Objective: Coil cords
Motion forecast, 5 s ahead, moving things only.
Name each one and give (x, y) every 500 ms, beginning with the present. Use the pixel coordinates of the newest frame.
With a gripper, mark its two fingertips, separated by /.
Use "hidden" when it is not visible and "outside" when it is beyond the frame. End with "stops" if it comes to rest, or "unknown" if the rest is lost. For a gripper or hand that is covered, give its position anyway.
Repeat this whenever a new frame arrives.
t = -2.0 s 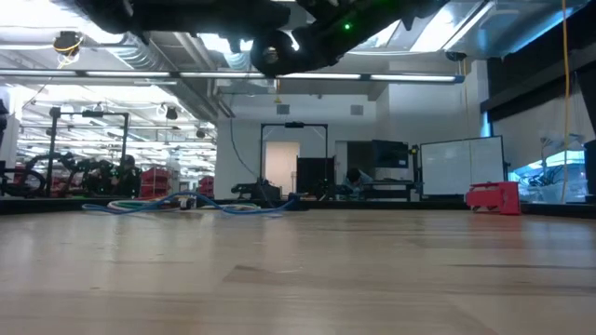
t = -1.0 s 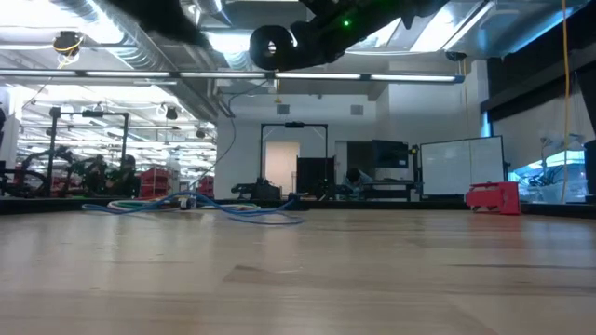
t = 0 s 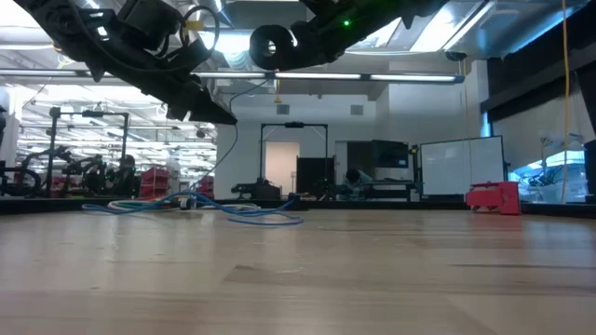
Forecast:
black cable spool: (272, 47) (271, 55) (270, 62) (269, 65) (270, 51) (271, 27) (270, 11) (272, 4) hidden hidden hidden
thin blue cord: (225, 181) (235, 175) (244, 168) (255, 165) (251, 172) (253, 165) (270, 154) (287, 144) (299, 140) (308, 139) (318, 138)
robot's left gripper: (234, 119)/(235, 122) (231, 82)/(231, 82) (241, 43)/(241, 43) (265, 24)/(265, 24) (293, 53)/(294, 53) (280, 45)/(280, 45) (283, 30)/(284, 30) (281, 39)/(281, 38) (264, 66)/(264, 66) (261, 92)/(261, 91) (284, 61)/(281, 52)
robot's right gripper: (281, 68)/(281, 68) (281, 70)/(281, 70) (282, 85)/(282, 85) (280, 85)/(280, 85) (273, 76)/(273, 76) (271, 45)/(271, 45) (264, 37)/(264, 37) (258, 24)/(258, 24) outside outside outside

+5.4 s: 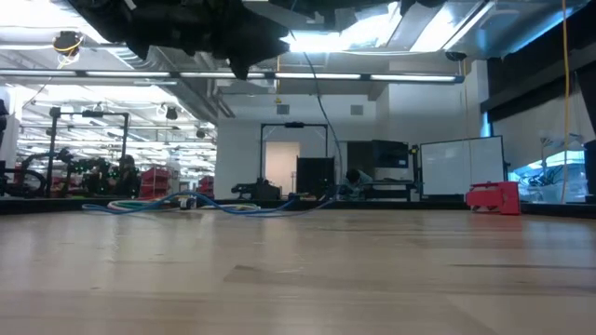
black cable spool: hidden hidden hidden (288, 3) (289, 35) (284, 70) (278, 73) (271, 64) (265, 49) (261, 32) (260, 17)
thin blue cord: (326, 138) (326, 138) (330, 136) (299, 136) (262, 143) (264, 153) (271, 159) (268, 157) (258, 145) (254, 133) (256, 125)
robot's left gripper: (290, 48)/(288, 36) (292, 30)/(291, 21) (292, 39)/(292, 39) (277, 79)/(277, 79) (245, 73)/(245, 73) (248, 58)/(248, 58) (276, 39)/(276, 39) (286, 37)/(286, 37) (281, 37)/(281, 37) (277, 50)/(277, 48) (260, 44)/(258, 39)
robot's right gripper: outside outside outside (269, 1)/(270, 1) (288, 59)/(288, 59) (291, 100)/(291, 100) (281, 99)/(281, 99) (273, 92)/(273, 92) (254, 73)/(255, 73) (253, 64)/(253, 64) (255, 47)/(256, 47)

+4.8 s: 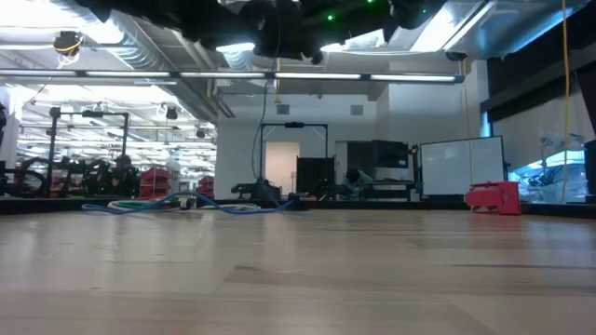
black cable spool: (261, 20) (260, 11) (259, 8) (259, 4) (259, 4) (257, 4) (255, 10) (264, 67) (269, 91) (266, 92) (262, 89)
thin blue cord: (257, 128) (253, 121) (255, 119) (258, 117) (256, 116) (246, 117) (224, 112) (238, 130) (260, 171) (263, 182) (262, 184)
robot's left gripper: (260, 40)/(258, 35) (270, 48)/(269, 44) (270, 50)/(271, 45) (277, 52)/(277, 48) (278, 50)/(278, 46) (274, 61)/(274, 61) (245, 70)/(245, 70) (225, 59)/(225, 59) (225, 66)/(225, 65) (237, 89)/(236, 88) (250, 81)/(249, 81)
robot's right gripper: (255, 52)/(255, 52) (255, 42)/(255, 42) (251, 36)/(251, 36) (249, 27)/(249, 27) (249, 27)/(249, 28) (245, 17)/(246, 17) (247, 18)/(247, 18) (271, 87)/(272, 87) (275, 116)/(276, 116) (266, 114)/(266, 114) (265, 114)/(265, 114)

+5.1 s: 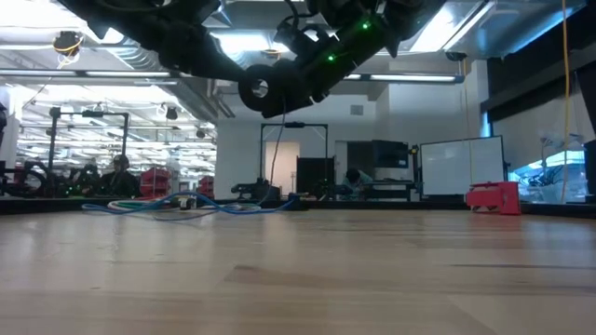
black cable spool: (262, 88) (263, 89) (264, 87) (265, 87) (266, 85) (268, 81) (270, 73) (273, 62) (273, 62) (285, 48) (292, 43)
thin blue cord: (262, 184) (262, 184) (262, 183) (264, 183) (264, 183) (263, 181) (261, 180) (258, 177) (256, 176) (253, 169) (255, 165)
robot's left gripper: (250, 80)/(249, 80) (250, 81)/(249, 81) (250, 80)/(250, 80) (250, 80)/(250, 80) (250, 80)/(250, 80) (252, 75)/(252, 75) (254, 67)/(254, 67) (257, 52)/(257, 52) (258, 51)/(258, 51) (254, 48)/(252, 46) (265, 98)/(264, 98)
robot's right gripper: (265, 114)/(265, 114) (264, 114)/(265, 114) (266, 112)/(269, 112) (305, 116)/(307, 115) (303, 51)/(305, 52) (293, 67)/(296, 68) (289, 59)/(292, 61) (289, 58)/(291, 60) (290, 59)/(290, 59) (295, 49)/(295, 49) (310, 36)/(310, 36)

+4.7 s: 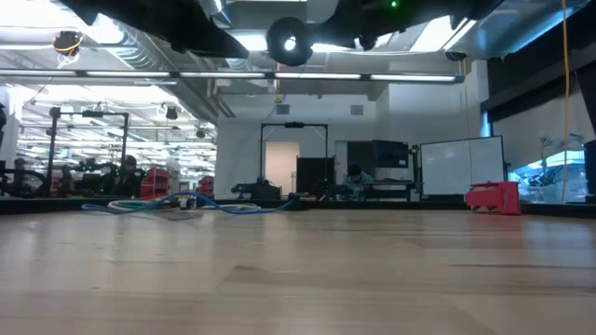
black cable spool: (290, 42) (294, 43) (296, 46) (293, 52) (290, 58) (283, 65) (279, 60) (278, 55) stops
thin blue cord: (251, 167) (257, 164) (262, 160) (266, 148) (270, 136) (306, 117) (323, 122) (311, 122) (298, 112) (300, 106) (306, 101)
robot's left gripper: (247, 56)/(245, 54) (279, 119)/(280, 121) (288, 129)/(288, 130) (269, 125)/(269, 125) (242, 56)/(242, 56) (271, 30)/(271, 30) (302, 43)/(302, 43) (296, 66)/(297, 66) (283, 70)/(285, 71) (308, 69)/(313, 67) (311, 70)/(312, 70)
robot's right gripper: (305, 38)/(305, 38) (312, 40)/(313, 40) (312, 40)/(313, 40) (309, 26)/(309, 26) (308, 43)/(308, 43) (299, 74)/(299, 74) (296, 72)/(296, 72) (294, 66)/(294, 66) (294, 64)/(294, 65) stops

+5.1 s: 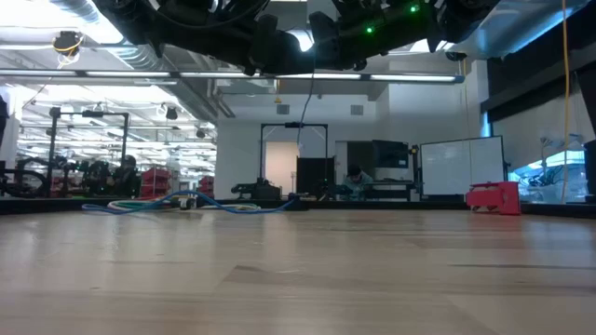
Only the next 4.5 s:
thin blue cord: (306, 100) (303, 98) (307, 95) (305, 94) (303, 92) (300, 91) (298, 90) (299, 89) (299, 88) (294, 92)
robot's left gripper: (312, 70)/(312, 70) (308, 76)/(313, 75) (311, 64)/(316, 62) (306, 64)/(309, 63) (300, 85)/(305, 87) (297, 78)/(302, 79) (302, 93)/(307, 94) (292, 89)/(298, 91) (303, 98)/(308, 98) (307, 96)/(307, 97)

